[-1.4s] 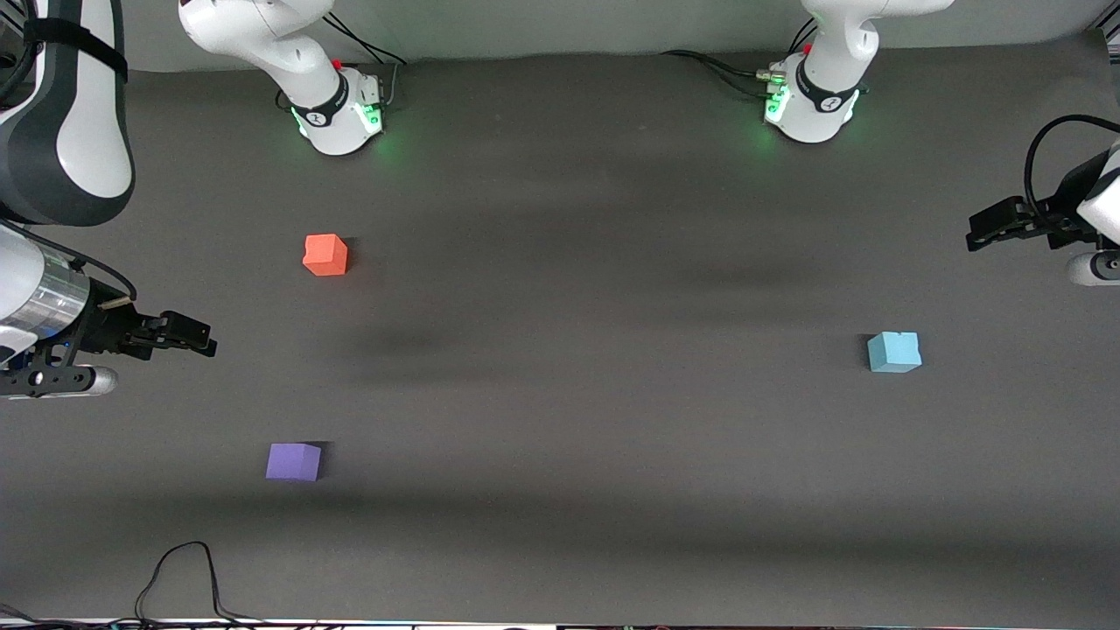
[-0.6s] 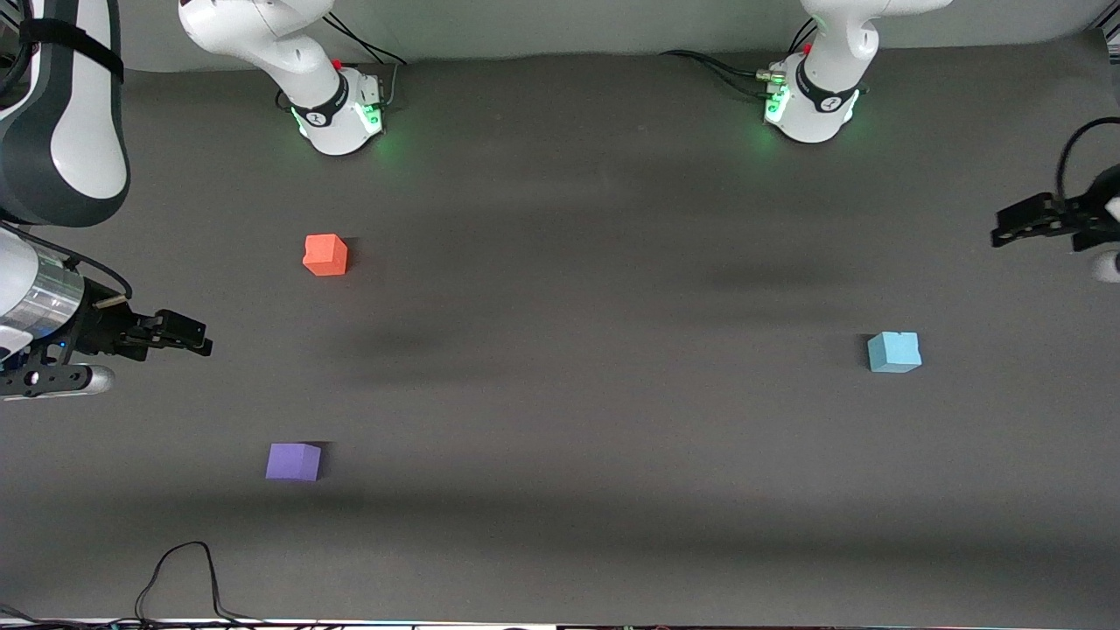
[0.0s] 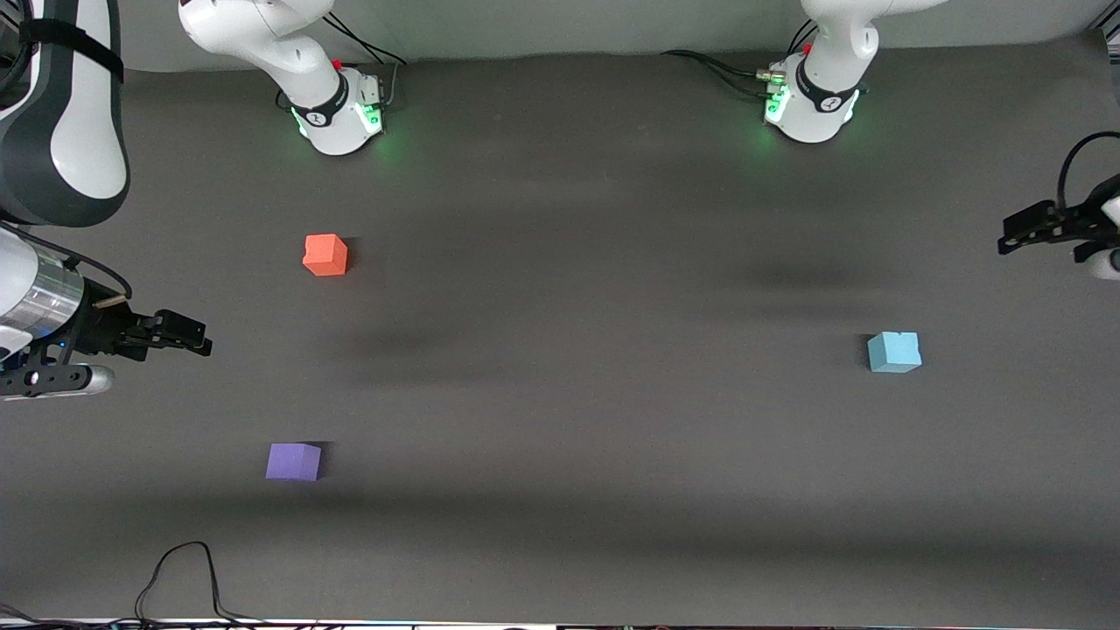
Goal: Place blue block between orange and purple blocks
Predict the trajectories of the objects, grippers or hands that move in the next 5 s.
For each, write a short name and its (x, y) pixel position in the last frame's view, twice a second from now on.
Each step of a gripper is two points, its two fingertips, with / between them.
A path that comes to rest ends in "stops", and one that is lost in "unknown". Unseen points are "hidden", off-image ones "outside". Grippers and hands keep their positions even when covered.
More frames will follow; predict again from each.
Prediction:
robot's left gripper: (1003, 249)/(1074, 256) (941, 298)/(1002, 306) (907, 330)/(962, 338) (884, 346)/(935, 354) (876, 351)/(920, 359) (885, 353)/(916, 358) (852, 346)/(888, 347) (670, 322)/(704, 319) (532, 298)/(562, 296) (509, 301)/(543, 301) (512, 306)/(560, 304)

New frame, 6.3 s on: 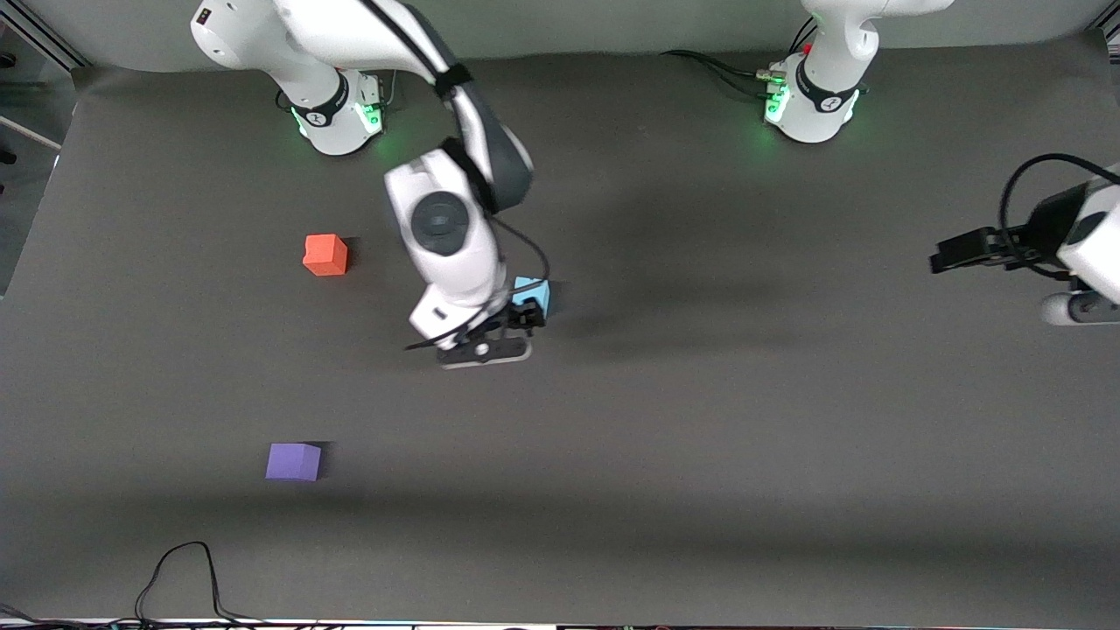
light blue block: (530, 297) (530, 297) (530, 297) (529, 298) (506, 306) (418, 335) (298, 366) (305, 365) (312, 364) stops
robot's left gripper: (935, 266)/(1003, 263) (948, 267)/(1018, 264) (952, 250)/(1024, 248) stops
robot's right gripper: (473, 337)/(525, 331) (469, 326)/(517, 333) (500, 299)/(545, 308) (506, 288)/(549, 296) (508, 295)/(534, 299) (397, 328)/(427, 328) (268, 361)/(298, 358) (289, 364)/(315, 361) (303, 362)/(328, 360) (280, 361)/(322, 358) (195, 334)/(243, 324)

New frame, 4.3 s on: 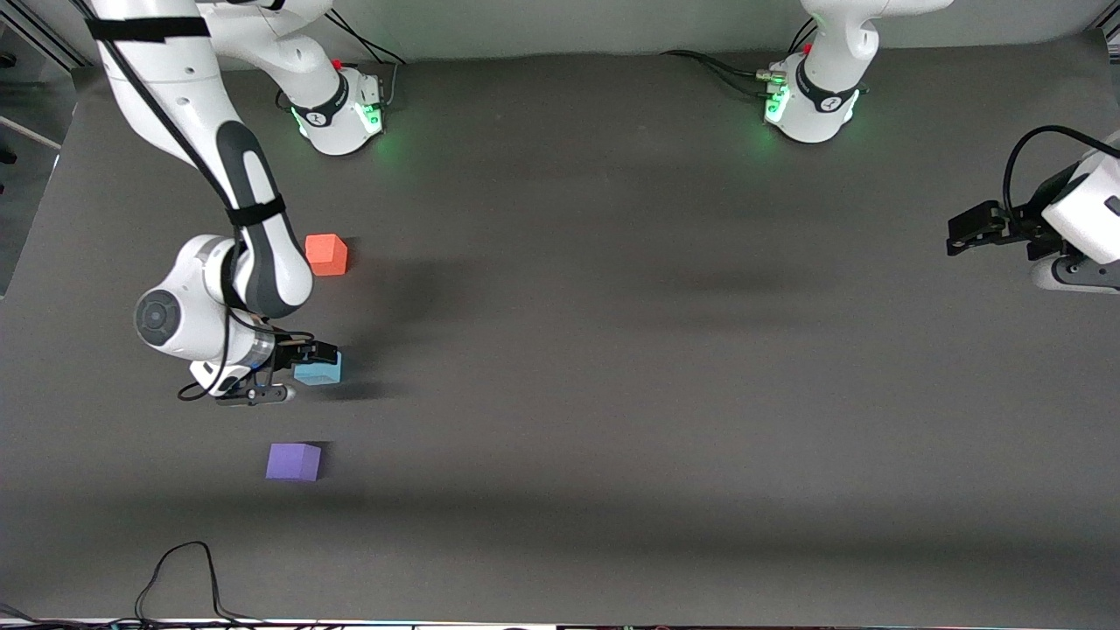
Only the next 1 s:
robot's right gripper: (291, 362)/(333, 359) (223, 349)/(269, 341) (149, 282)/(207, 272)

